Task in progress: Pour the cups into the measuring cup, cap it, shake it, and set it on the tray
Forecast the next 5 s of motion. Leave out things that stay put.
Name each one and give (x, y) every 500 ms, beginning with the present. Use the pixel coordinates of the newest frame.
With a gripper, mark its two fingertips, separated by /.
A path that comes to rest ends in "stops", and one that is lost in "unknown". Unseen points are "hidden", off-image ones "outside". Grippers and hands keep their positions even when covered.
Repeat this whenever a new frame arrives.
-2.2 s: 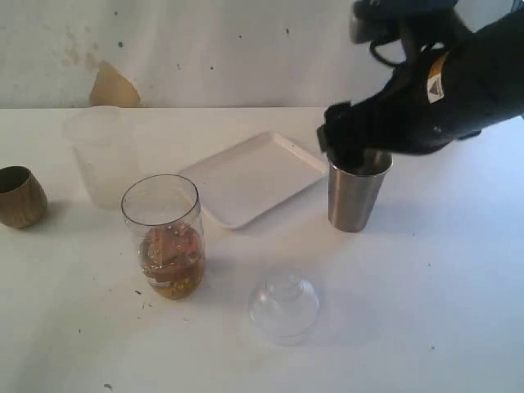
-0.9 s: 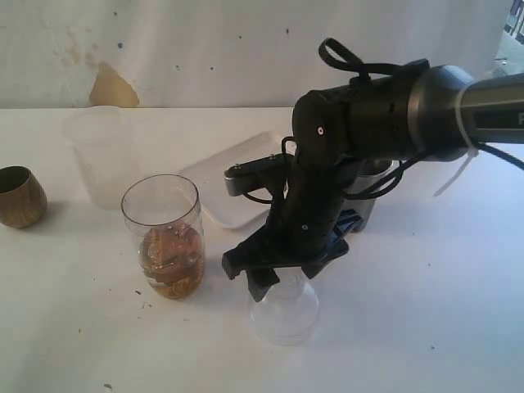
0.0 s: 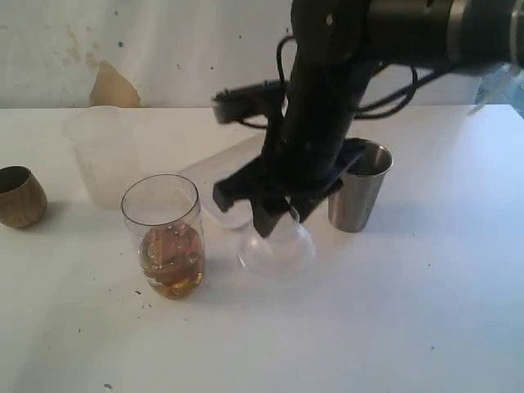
clear domed shaker lid: (277, 245) (191, 189) (171, 180) (167, 182) (162, 185) (162, 184) (161, 184) (160, 185) stops
robot's right gripper: (256, 224)/(289, 210) (158, 154)/(197, 145) (158, 160)/(197, 150) (149, 158)/(188, 149) (142, 162)/(181, 154) (132, 127)/(177, 119) (198, 148)/(198, 148) (177, 157)/(177, 157) (125, 135)/(126, 135) (129, 158)/(129, 158) (115, 42)/(116, 42)

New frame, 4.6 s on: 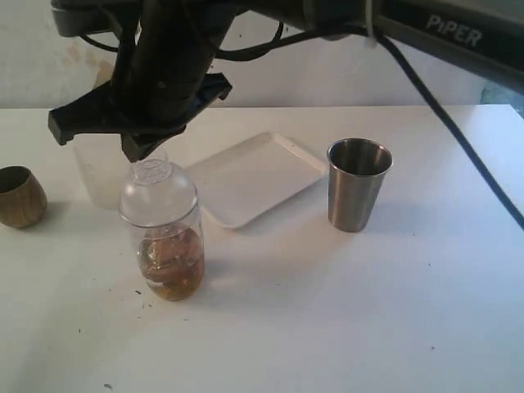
clear domed shaker lid: (158, 188) (158, 188) (157, 188) (157, 188) (156, 188) (156, 188) (154, 186) (151, 185) (150, 184) (154, 182) (127, 127)
clear measuring shaker cup with amber contents: (165, 240) (165, 240) (165, 240) (165, 240) (164, 240) (164, 240) (163, 239) (162, 239) (161, 238) (163, 237) (149, 194)
robot's right gripper: (131, 151)/(131, 150) (109, 27)/(109, 27) (109, 181)/(196, 122) (158, 245)/(233, 191) (137, 268)/(204, 216) (120, 261)/(185, 213) (110, 246)/(178, 205) (109, 244)/(178, 202) (118, 236)/(176, 203) (121, 232)/(180, 202) (113, 150)/(183, 127)

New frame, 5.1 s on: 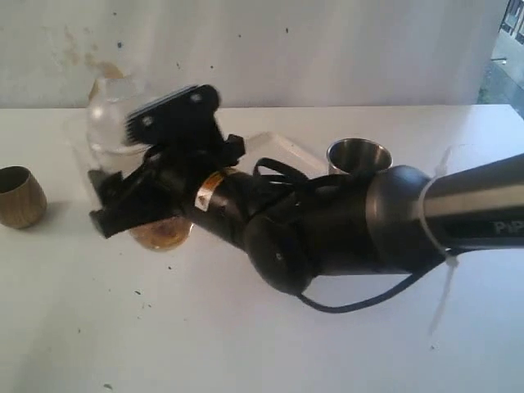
clear domed shaker lid: (121, 116) (127, 97) (132, 78) (153, 71) (156, 77) (150, 77) (147, 76) (143, 75) (159, 60) (175, 46) (160, 50)
clear measuring shaker cup with amber contents: (146, 185) (150, 172) (155, 160) (177, 149) (187, 135) (181, 131) (175, 128) (168, 126) (177, 141) (186, 157) (174, 171)
robot's right gripper: (102, 174)/(169, 140) (105, 151)/(175, 124) (96, 140)/(170, 113) (134, 130)/(199, 100) (155, 128)/(198, 87) (197, 113)/(237, 75) (150, 117)/(192, 77) (130, 108)/(183, 81) (115, 122)/(179, 94) (134, 138)/(203, 94) (108, 165)/(174, 107)

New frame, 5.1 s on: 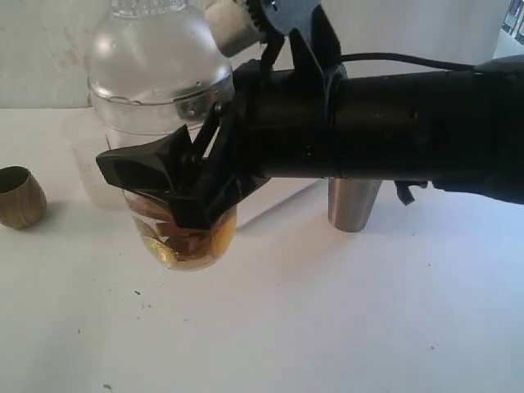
clear domed shaker lid: (160, 50) (165, 34) (167, 33) (169, 33) (185, 24) (209, 10) (220, 6) (224, 17) (223, 23) (218, 28) (212, 34)
clear measuring shaker cup with amber contents: (174, 172) (175, 160) (177, 160) (179, 159) (193, 144) (215, 120) (226, 112) (234, 127) (233, 134) (230, 138) (228, 144)
translucent plastic cup: (104, 157) (104, 157) (104, 157) (99, 165) (103, 208) (116, 270) (123, 289) stops
robot's left gripper: outside outside (51, 119)/(93, 113) (84, 158)/(102, 158) (102, 159)/(108, 160) (111, 276)/(117, 279) (84, 219)/(151, 247) outside/(49, 96) outside/(29, 169) outside outside
robot's right gripper: (107, 166)/(173, 108) (107, 154)/(176, 93) (108, 153)/(177, 93) (109, 151)/(179, 94) (120, 145)/(189, 91) (153, 95)/(228, 46) (155, 95)/(230, 47) (169, 118)/(238, 63) (170, 122)/(239, 66) (167, 127)/(234, 68) (162, 135)/(229, 74)

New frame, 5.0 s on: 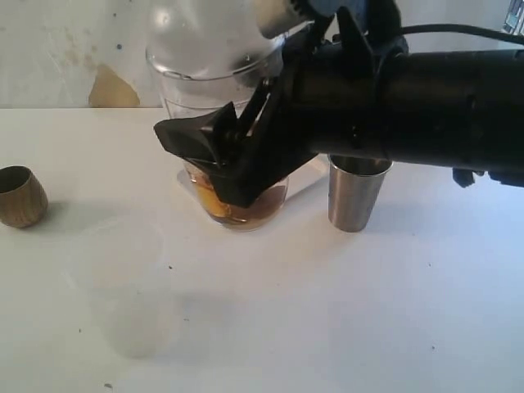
clear domed shaker lid: (214, 31) (190, 80) (167, 128) (158, 159) (160, 172) (144, 172) (136, 186) (136, 184) (136, 182) (138, 167) (140, 156)
clear measuring shaker cup with amber contents: (228, 142) (231, 160) (234, 178) (240, 175) (247, 153) (223, 137) (206, 135) (204, 127) (202, 120) (202, 102) (202, 89)
robot's right gripper: (163, 134)/(230, 73) (180, 147)/(239, 79) (190, 222)/(221, 142) (230, 194)/(242, 122) (216, 195)/(206, 124) (200, 181)/(176, 117) (192, 174)/(159, 115) (191, 168)/(157, 109) (189, 160)/(151, 104) (185, 144)/(145, 87) (194, 134)/(153, 79)

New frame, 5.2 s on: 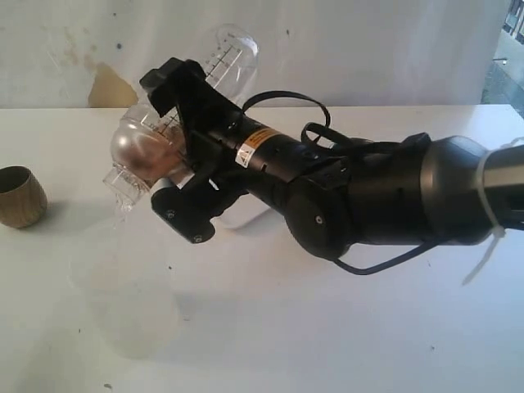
clear domed shaker lid: (141, 156) (136, 155) (131, 162) (125, 170) (124, 172) (123, 174) (118, 165) (111, 154) (113, 151) (115, 147) (115, 146)
clear measuring shaker cup with amber contents: (201, 86) (191, 79) (178, 80) (166, 80) (163, 81) (160, 82) (157, 72) (154, 59) (157, 57) (161, 55) (162, 54)
robot's right gripper: (191, 131)/(148, 77) (187, 135)/(144, 84) (175, 130)/(125, 85) (163, 129)/(108, 90) (157, 129)/(99, 93) (157, 130)/(99, 95) (156, 127)/(98, 91) (146, 105)/(89, 66) (153, 101)/(98, 58) stops

